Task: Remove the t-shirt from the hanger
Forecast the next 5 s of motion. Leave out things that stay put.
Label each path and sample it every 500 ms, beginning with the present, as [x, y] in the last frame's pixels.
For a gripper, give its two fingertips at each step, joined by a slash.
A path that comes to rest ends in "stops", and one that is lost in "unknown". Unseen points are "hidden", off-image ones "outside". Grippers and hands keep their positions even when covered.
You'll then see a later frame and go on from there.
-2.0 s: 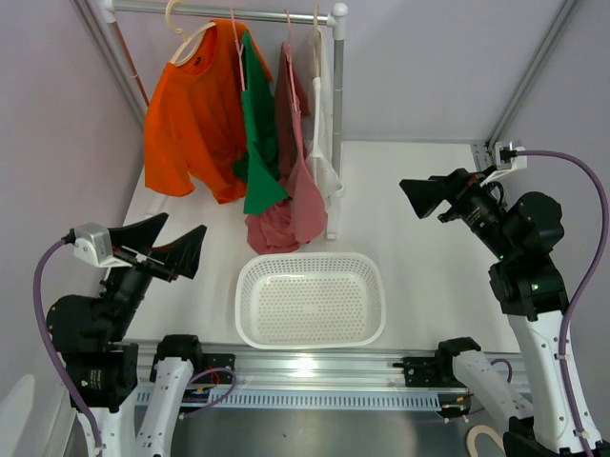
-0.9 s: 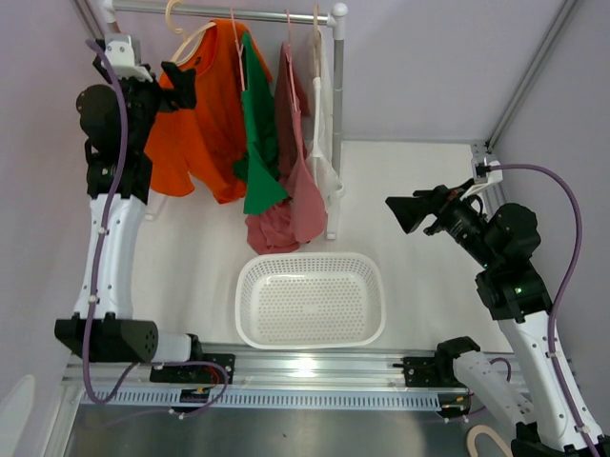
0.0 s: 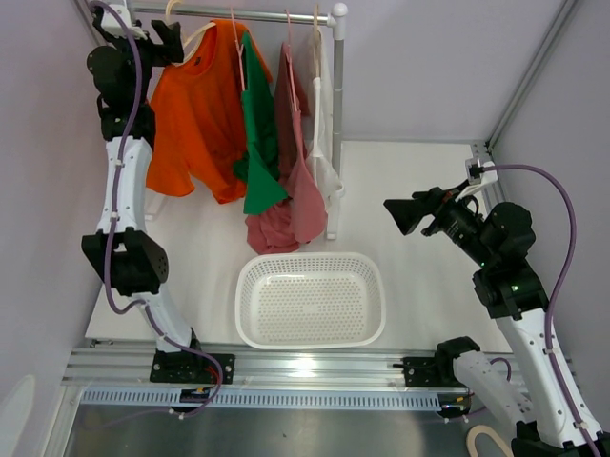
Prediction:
orange t-shirt: [197, 119] [196, 117] [197, 118] [197, 118] [196, 117] [195, 116] [195, 116] [196, 122] [203, 145] [204, 168] [194, 199]
beige plastic hanger: [190, 49] [187, 49] [188, 49] [189, 49] [187, 49] [185, 49] [183, 46] [182, 51] [189, 75] [178, 103] [145, 141]
robot's left gripper: [142, 23]/[177, 24] [155, 23]/[178, 25] [164, 17]/[175, 18] [168, 19]/[176, 20] [173, 26]/[180, 27] [178, 29]/[178, 29] [178, 25]/[178, 25] [165, 20]/[165, 20] [172, 40]/[172, 40] [171, 79]/[171, 79] [125, 106]/[125, 106]
robot's right gripper: [387, 200]/[414, 193] [386, 200]/[413, 193] [385, 201]/[411, 194] [387, 203]/[414, 195] [387, 204]/[414, 195] [386, 205]/[412, 197] [384, 207]/[410, 199] [383, 207]/[408, 200] [378, 210]/[402, 202] [318, 236]/[338, 218] [250, 269]/[268, 236]

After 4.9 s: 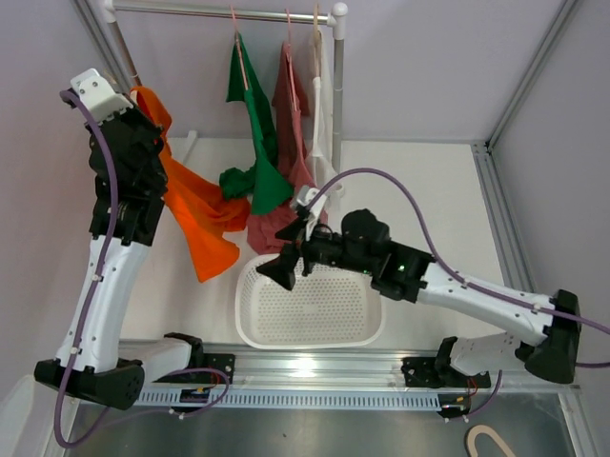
orange t-shirt: [193, 194] [197, 223] [198, 229] [200, 227] [208, 230] [220, 234] [219, 223] [221, 225] [225, 225] [223, 180] [289, 178]
beige plastic hanger: [145, 137] [149, 165] [153, 171] [153, 169] [166, 165] [177, 152] [177, 153] [167, 208] [157, 262] [173, 258] [188, 231]
robot's left gripper: [127, 102]/[127, 102] [130, 131]/[130, 131] [131, 134]/[131, 134] [127, 132]/[127, 132] [136, 121]/[136, 121] [139, 95]/[139, 95] [147, 96]/[147, 96] [159, 150]/[159, 150] [145, 221]/[145, 221] [160, 215]/[160, 215] [164, 190]/[164, 190]
robot's right gripper: [257, 266]/[276, 235] [206, 252]/[227, 217] [190, 273]/[211, 234] [195, 249]/[197, 246] [213, 253]/[213, 253] [253, 279]/[253, 279] [252, 283]/[252, 283] [213, 202]/[213, 202] [207, 196]/[207, 196] [193, 110]/[193, 110] [277, 28]/[277, 28]

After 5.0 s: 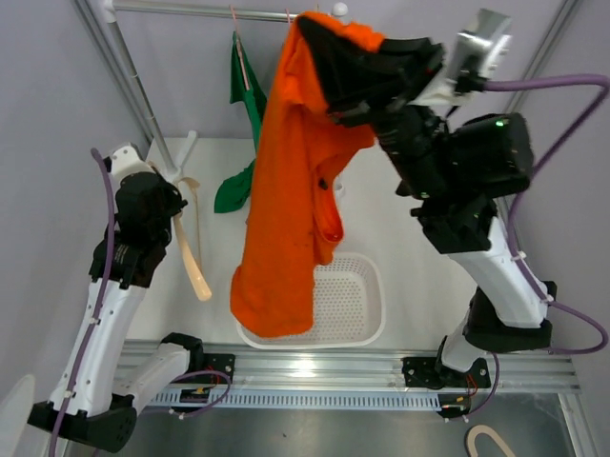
orange t-shirt: [295, 178] [348, 231] [305, 269] [299, 287] stops
beige plastic hanger: [189, 228] [185, 200] [174, 171] [176, 149] [170, 134] [173, 110] [172, 76] [170, 65] stops
robot's left gripper: [167, 188]/[167, 188] [166, 157]/[166, 157] [152, 120]/[152, 120] [170, 112]/[170, 112] [162, 95]/[162, 95] [166, 65]/[166, 65] [153, 16]/[153, 16] [163, 19]/[163, 19] [159, 27]/[167, 26] [123, 27]/[138, 23] [195, 47]/[228, 42]
robot's right gripper: [305, 13]/[305, 13] [302, 111]/[302, 111] [314, 224]/[314, 224] [303, 301]/[303, 301] [297, 278]/[327, 262] [312, 260]/[342, 244] [318, 252]/[348, 239] [318, 252]/[347, 238] [317, 252]/[346, 239] [312, 258]/[340, 245] [313, 260]/[340, 248]

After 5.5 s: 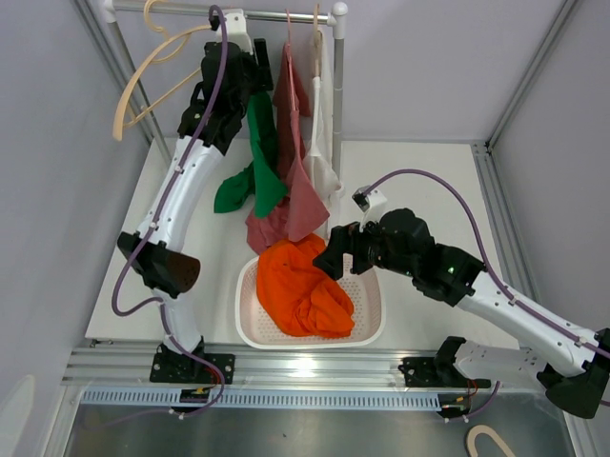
green t-shirt: [253, 141] [247, 137] [242, 133] [236, 144] [237, 184] [235, 204] [236, 207] [250, 230] [247, 222] [237, 196] [251, 179]
pink wire hanger: hidden hidden hidden [207, 62] hidden hidden [202, 149] [228, 143] [216, 152] [187, 191] [184, 195]
robot's left gripper: [237, 68]/[265, 66] [251, 66]/[254, 66] [242, 50]/[242, 50] [191, 84]/[191, 84] [209, 134]/[209, 134] [195, 142]/[195, 142] [202, 142]/[202, 142] [214, 111]/[214, 111] [217, 137]/[217, 137] [153, 184]/[153, 184] [180, 172]/[180, 172]
robot's right gripper: [314, 261]/[341, 248] [314, 260]/[342, 248] [314, 259]/[341, 246] [299, 255]/[325, 238] [245, 268]/[267, 237] [230, 257]/[245, 237] [236, 250]/[236, 250] [280, 282]/[280, 282] [260, 228]/[260, 228] [234, 168]/[234, 168] [261, 84]/[261, 84]

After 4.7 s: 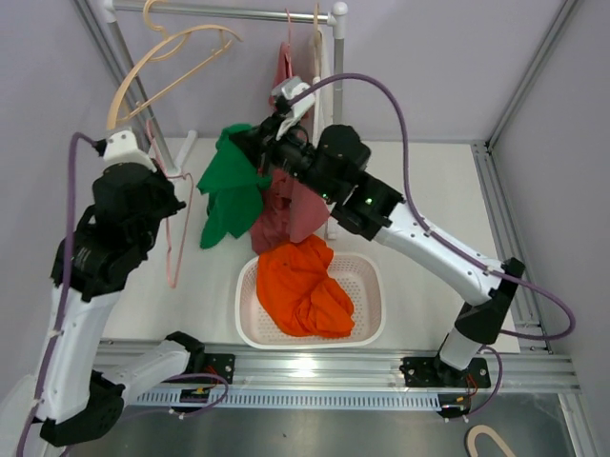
green t-shirt: [232, 183] [289, 186] [325, 254] [330, 288] stops
pink wire hanger: [173, 209] [185, 184] [178, 139] [181, 105] [192, 82] [201, 72] [186, 68] [184, 65] [185, 66] [179, 68] [175, 68]
robot's left gripper: [170, 183]/[170, 183] [182, 160]/[182, 160] [167, 110]/[167, 110] [182, 82]/[182, 82] [192, 64]/[192, 64] [205, 54]/[205, 54] [166, 58]/[170, 57] [150, 34]/[178, 31] [198, 25]/[225, 25] [267, 68]/[291, 69] [287, 78]/[306, 80]
robot's right gripper: [231, 133]/[231, 133] [296, 44]/[296, 44] [303, 194]/[303, 194] [316, 301]/[317, 300] [312, 255]/[343, 244] [325, 256]/[356, 244] [326, 256]/[357, 244] [316, 260]/[346, 247] [316, 263]/[346, 251] [321, 263]/[350, 251] [323, 263]/[353, 252]

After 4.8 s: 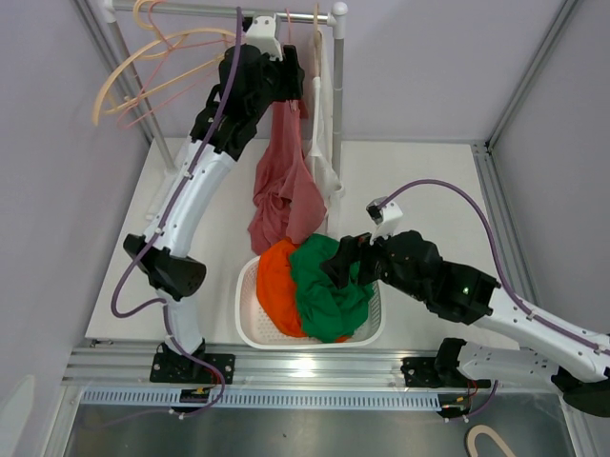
dusty red t-shirt: [287, 169] [282, 169] [275, 156] [263, 149] [255, 208] [254, 209] [268, 226] [272, 207] [275, 187] [282, 167] [317, 250]
pink wire hanger: [292, 63] [291, 64] [287, 57] hidden [230, 145] [234, 147] [254, 129] [227, 159] [198, 191] [172, 220] [181, 194]
robot's left gripper: [281, 72]/[303, 73] [294, 84]/[297, 84] [279, 62]/[279, 62] [228, 56]/[228, 56] [222, 100]/[222, 100] [227, 109]/[227, 109] [240, 78]/[240, 78] [218, 118]/[218, 118] [152, 205]/[152, 205] [173, 198]/[173, 198] [173, 180]/[173, 180]
robot's right gripper: [321, 264]/[351, 252] [325, 263]/[354, 252] [319, 264]/[349, 253] [303, 264]/[332, 246] [262, 259]/[286, 228] [241, 245]/[241, 245] [280, 284]/[280, 284] [264, 233]/[264, 233] [238, 154]/[238, 154] [296, 49]/[296, 49] [311, 133]/[311, 133]

